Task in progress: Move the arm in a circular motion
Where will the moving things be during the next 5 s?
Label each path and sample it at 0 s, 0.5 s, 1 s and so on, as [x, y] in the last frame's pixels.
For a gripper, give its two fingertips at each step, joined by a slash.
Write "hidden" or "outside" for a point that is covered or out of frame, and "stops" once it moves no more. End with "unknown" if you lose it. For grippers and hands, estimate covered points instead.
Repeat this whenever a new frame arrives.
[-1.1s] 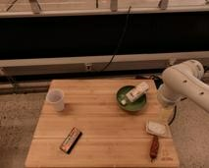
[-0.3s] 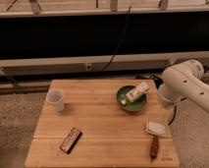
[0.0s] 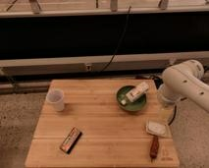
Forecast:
robot's right gripper: [161, 122]/[155, 99] [161, 122]/[155, 99] [152, 118]/[146, 96] [147, 116]/[141, 94] [136, 112]/[131, 91] [130, 110]/[125, 90] [122, 109]/[117, 89] [117, 110]/[112, 90] [113, 113]/[108, 94] [109, 118]/[104, 98] [110, 123]/[106, 102]

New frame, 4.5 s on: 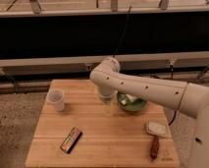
robot's right gripper: [109, 118]/[104, 98] [110, 123]/[106, 102] [112, 127]/[108, 106] [110, 129]/[107, 107] [109, 129]/[105, 107] [106, 129]/[103, 108] [104, 130]/[102, 108] [102, 128]/[100, 107] [102, 130]/[100, 108] [102, 129]/[100, 107] [104, 124]/[103, 103]

